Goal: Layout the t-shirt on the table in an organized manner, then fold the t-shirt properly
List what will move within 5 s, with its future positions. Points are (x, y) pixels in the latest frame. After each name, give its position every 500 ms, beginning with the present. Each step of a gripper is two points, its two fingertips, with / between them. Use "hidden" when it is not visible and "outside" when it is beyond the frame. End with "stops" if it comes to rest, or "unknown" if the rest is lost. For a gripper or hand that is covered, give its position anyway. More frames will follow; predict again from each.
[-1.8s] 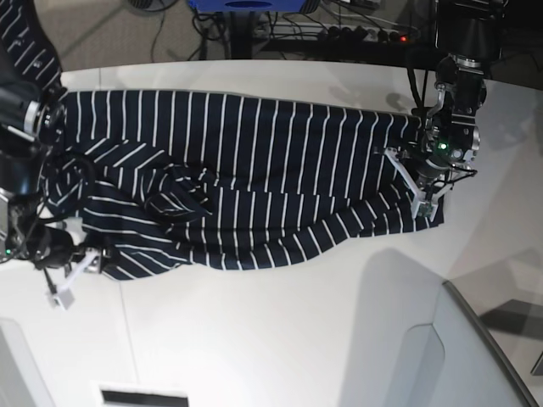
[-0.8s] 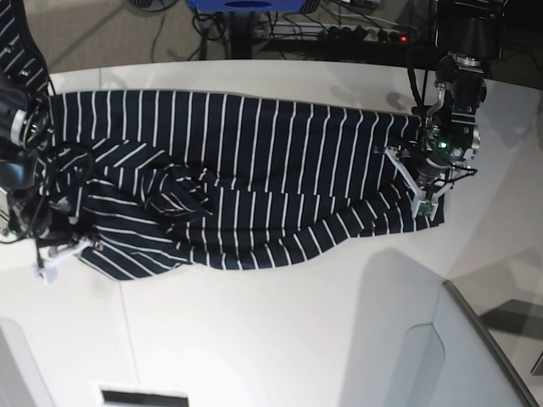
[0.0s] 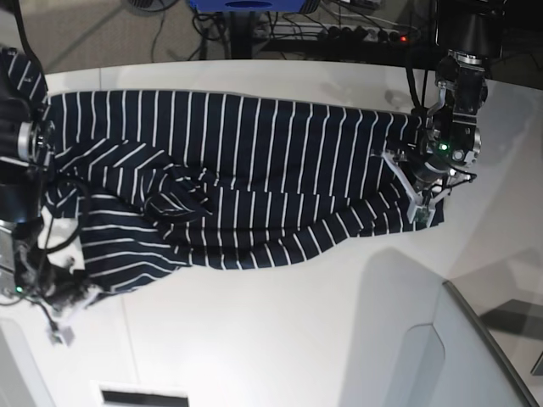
navy striped t-shirt: (229, 181) (227, 185) (226, 187) (225, 189) (225, 189) (224, 189) (224, 189) (226, 186) (229, 181) (232, 177) (235, 169)
robot's left gripper: (406, 186)/(404, 185) (417, 202)/(416, 201) (430, 199)/(429, 199) (428, 182)/(427, 182) (427, 182)/(426, 181) (428, 182)/(426, 181) (428, 192)/(426, 191) (428, 190)/(427, 189) (428, 189)/(427, 189) (432, 190)/(431, 189) (451, 190)/(449, 190)
robot's right gripper: (101, 303)/(100, 303) (124, 341)/(124, 341) (158, 346)/(158, 346) (161, 345)/(161, 345) (157, 353)/(156, 353) (145, 364)/(145, 365) (132, 358)/(131, 358) (132, 308)/(131, 308) (115, 272)/(114, 272) (87, 221)/(87, 222) (86, 188)/(85, 188)

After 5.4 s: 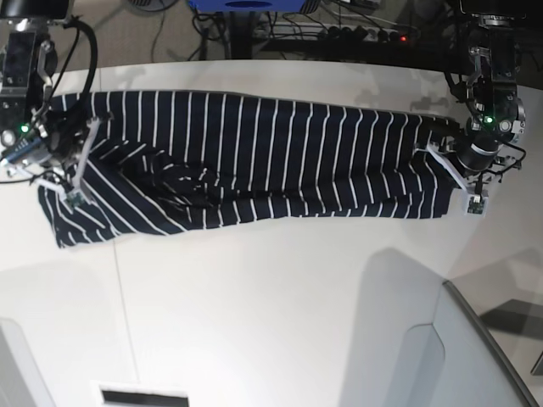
robot's left gripper: (454, 183)/(453, 183) (452, 183)/(450, 182) (452, 184)/(451, 184) (453, 185)/(452, 185) (455, 188)/(453, 188) (466, 186)/(464, 186) (440, 177)/(439, 176) (445, 175)/(444, 174) (447, 175)/(446, 175) (447, 170)/(445, 169) (464, 178)/(439, 172)
robot's right gripper: (90, 159)/(89, 160) (103, 142)/(103, 142) (119, 129)/(119, 129) (131, 123)/(131, 123) (136, 114)/(135, 114) (126, 122)/(125, 122) (105, 127)/(104, 127) (103, 127)/(102, 127) (86, 121)/(86, 121) (90, 114)/(89, 114) (96, 124)/(71, 131)

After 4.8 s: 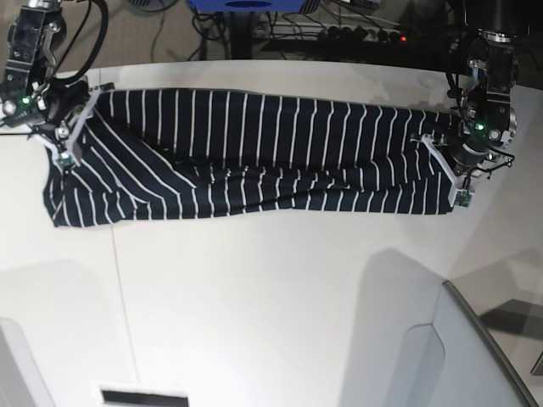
navy striped t-shirt: (239, 154) (239, 154) (247, 154) stops
robot's left gripper: (447, 171)/(446, 170) (515, 205)/(473, 205) (414, 167)/(414, 167) (435, 167)/(434, 167) (467, 168)/(467, 168) (515, 113)/(515, 113) (508, 107)/(508, 107) (507, 109)/(507, 109) (507, 109)/(507, 109) (507, 109)/(507, 109) (505, 101)/(505, 101)
robot's right gripper: (97, 114)/(81, 119) (93, 157)/(67, 165) (165, 174)/(164, 174) (134, 139)/(133, 140) (209, 154)/(208, 155) (330, 140)/(314, 162) (321, 155)/(304, 176) (303, 165)/(286, 185) (292, 162)/(291, 163) (302, 124)/(301, 125) (323, 125)/(311, 141)

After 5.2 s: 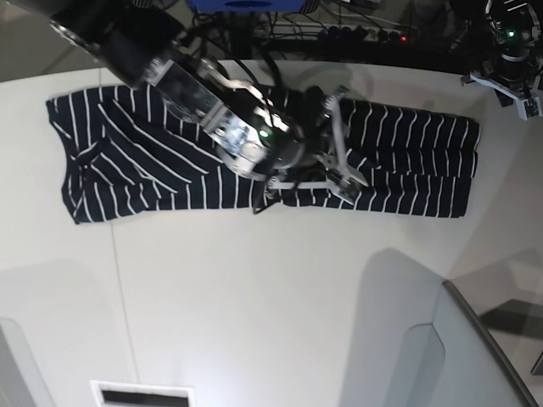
navy striped t-shirt: (250, 152) (250, 152) (250, 151) (250, 151) (250, 150) (250, 150) (251, 151) (252, 158) (248, 169) (235, 168) (232, 167)
robot's left gripper: (506, 101)/(506, 102) (506, 101)/(506, 101) (506, 101)/(506, 101) (506, 101)/(506, 101) (505, 102)/(505, 102) (497, 128)/(497, 128) (460, 165)/(460, 165) (456, 166)/(456, 166) (453, 175)/(453, 175) (441, 201)/(441, 201) (516, 172)/(480, 192)
robot's right gripper: (353, 140)/(340, 155) (350, 151)/(337, 165) (348, 132)/(335, 145) (346, 125)/(345, 126) (340, 116)/(331, 126) (329, 151)/(310, 167) (132, 194)/(130, 194) (102, 193)/(100, 193) (96, 193)/(95, 193) (74, 189)/(72, 189) (82, 208)/(64, 208)

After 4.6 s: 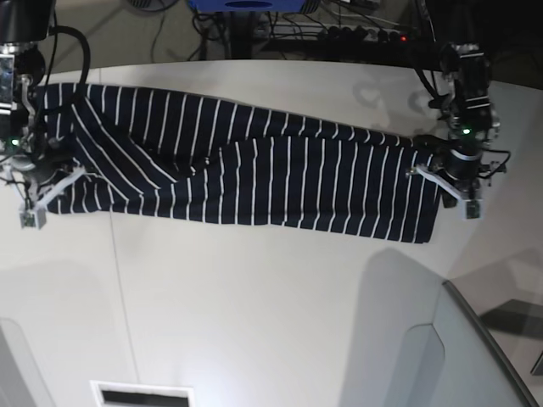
navy striped t-shirt: (232, 167) (232, 167) (232, 167) (232, 165) (233, 163) (230, 162) (217, 159) (210, 158) (207, 158) (206, 158) (201, 158)
robot's left gripper: (451, 204)/(451, 204) (505, 167)/(468, 182) (457, 175)/(422, 183) (423, 185)/(421, 186) (462, 179)/(459, 179) (373, 186)/(370, 186) (275, 173)/(272, 172) (244, 157)/(242, 155) (241, 168)/(238, 166) (231, 167)/(228, 165) (223, 165)/(220, 163)
robot's right gripper: (73, 201)/(71, 201) (84, 202)/(65, 202) (92, 193)/(73, 192) (92, 188)/(73, 188) stops

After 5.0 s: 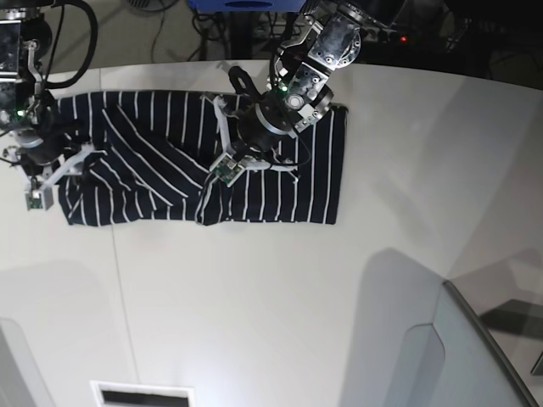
navy striped t-shirt: (201, 158) (201, 158) (201, 158) (201, 158) (201, 158) (203, 158) (205, 158) (209, 158) (219, 161) (235, 159) (249, 158)
robot's left gripper: (223, 165)/(220, 163) (229, 168)/(220, 160) (204, 161)/(187, 139) (327, 167)/(327, 167) (403, 142)/(403, 142) (396, 145)/(396, 145) (392, 155)/(392, 155) (361, 170)/(361, 170) (337, 176)/(337, 176) (314, 175)/(314, 175) (311, 174)/(311, 174)
robot's right gripper: (90, 185)/(71, 185) (91, 186)/(71, 185) (91, 185)/(72, 185) (99, 196)/(79, 194) (74, 182)/(47, 170) (108, 172)/(81, 162) (109, 170)/(91, 164) (107, 172)/(105, 171) (139, 185)/(137, 186) (219, 172)/(216, 173) (254, 171)/(251, 171)

